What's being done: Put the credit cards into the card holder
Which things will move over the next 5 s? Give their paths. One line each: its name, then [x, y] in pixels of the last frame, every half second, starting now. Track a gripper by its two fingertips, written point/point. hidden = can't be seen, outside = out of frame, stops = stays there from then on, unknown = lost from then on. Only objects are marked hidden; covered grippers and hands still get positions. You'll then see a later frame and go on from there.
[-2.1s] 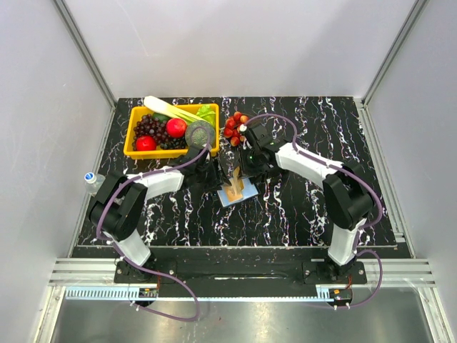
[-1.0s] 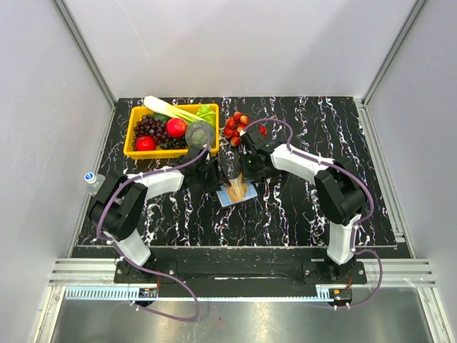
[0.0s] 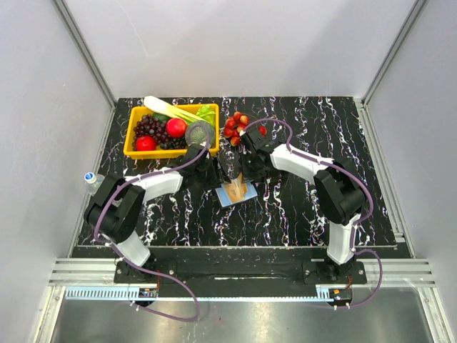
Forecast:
orange credit card: [242, 185] [242, 185] [242, 185] [242, 185] [242, 185] [242, 185] [242, 185] [242, 185] [242, 185] [246, 180] [250, 171]
orange credit card: [233, 191] [233, 191] [233, 191] [233, 191] [233, 191] [233, 191] [233, 191] [233, 191] [234, 191] [238, 188] [243, 187]
left gripper: [221, 186]/[231, 182] [222, 188]/[231, 183] [222, 187]/[232, 182] [223, 186]/[232, 181] [223, 185]/[233, 180] [223, 185]/[233, 180] [222, 187]/[231, 182] [222, 188]/[232, 183] [224, 185]/[234, 181] [229, 179]/[236, 176] [236, 177]/[243, 173]
right gripper: [242, 180]/[245, 181] [242, 180]/[245, 181] [242, 180]/[245, 181] [242, 180]/[245, 181] [242, 180]/[245, 181] [242, 180]/[245, 181] [242, 180]/[245, 181] [242, 180]/[245, 181] [242, 180]/[245, 180] [246, 175]/[248, 176] [250, 168]/[253, 169]

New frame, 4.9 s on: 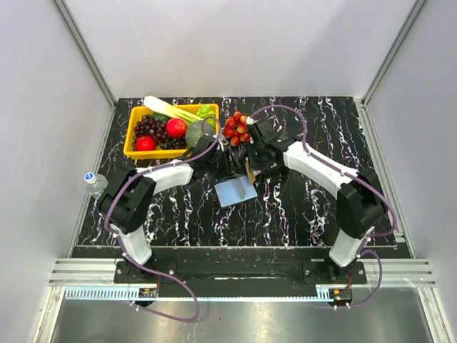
orange credit card: [250, 171] [251, 171] [241, 183] [241, 185] [240, 187] [239, 188] stops
left gripper: [236, 177]/[242, 173] [237, 180]/[245, 176] [224, 193]/[232, 190] [220, 194]/[229, 191] [219, 197]/[228, 193] [219, 197]/[228, 193] [219, 197]/[225, 194] [218, 198]/[222, 195] stops
right gripper: [250, 168]/[253, 169] [251, 167]/[254, 169] [241, 179]/[244, 180] [241, 181]/[244, 182] [239, 184]/[242, 185] [238, 184]/[241, 185] [238, 184]/[241, 185] [237, 184]/[240, 185] [236, 186]/[239, 186] [234, 188]/[237, 188] [234, 189]/[237, 190]

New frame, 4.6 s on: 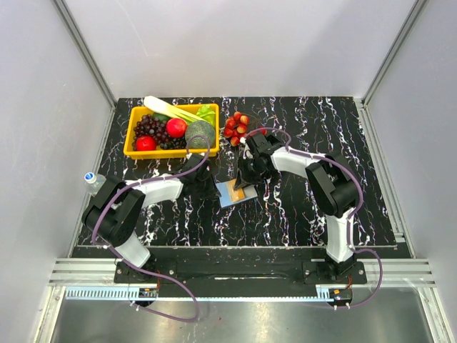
orange credit card: [236, 189] [236, 190] [236, 190] [237, 189] [236, 189] [235, 190] [234, 191] [233, 192] [229, 193] stops
right gripper: [234, 188]/[237, 189] [234, 189]/[237, 190] [233, 191]/[236, 191] [231, 195]/[234, 194] [235, 189]/[238, 189] [236, 189]/[239, 189] [236, 192]/[239, 192] [233, 193]/[237, 193] [229, 194]/[235, 193] [234, 186]/[241, 186] [253, 163]/[260, 166]

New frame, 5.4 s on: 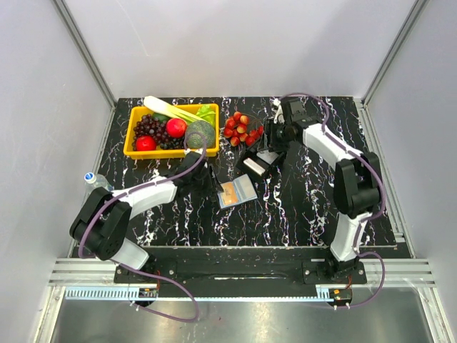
left gripper: [216, 194]/[224, 191] [216, 193]/[225, 190] [216, 192]/[226, 189] [217, 192]/[227, 189] [217, 192]/[227, 189] [217, 192]/[227, 189] [217, 192]/[227, 190] [218, 193]/[228, 190] [218, 193]/[228, 190] [218, 193]/[228, 190] [221, 190]/[232, 187]
right gripper: [264, 148]/[271, 152] [256, 156]/[265, 157] [249, 163]/[260, 162] [248, 165]/[259, 163] [248, 165]/[259, 163] [249, 164]/[259, 162] [250, 163]/[259, 161] [251, 162]/[258, 161] [249, 163]/[258, 161] [245, 165]/[258, 163] [245, 166]/[258, 163]

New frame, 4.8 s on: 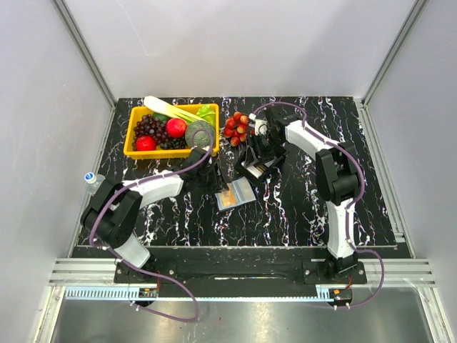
left gripper: [219, 192]/[229, 189] [226, 185]/[237, 181] [231, 182]/[241, 178] [233, 182]/[242, 178] [233, 182]/[243, 178] [234, 182]/[243, 178] [234, 182]/[243, 179] [234, 182]/[243, 179] [233, 178]/[243, 175] [236, 172]/[245, 169] [236, 171]/[245, 168]
right gripper: [245, 166]/[258, 163] [245, 166]/[258, 163] [245, 165]/[258, 163] [244, 165]/[258, 163] [242, 164]/[256, 162] [242, 164]/[256, 162] [244, 165]/[255, 163] [244, 165]/[256, 164] [252, 157]/[263, 159] [265, 164]/[272, 167] [262, 158]/[275, 160]

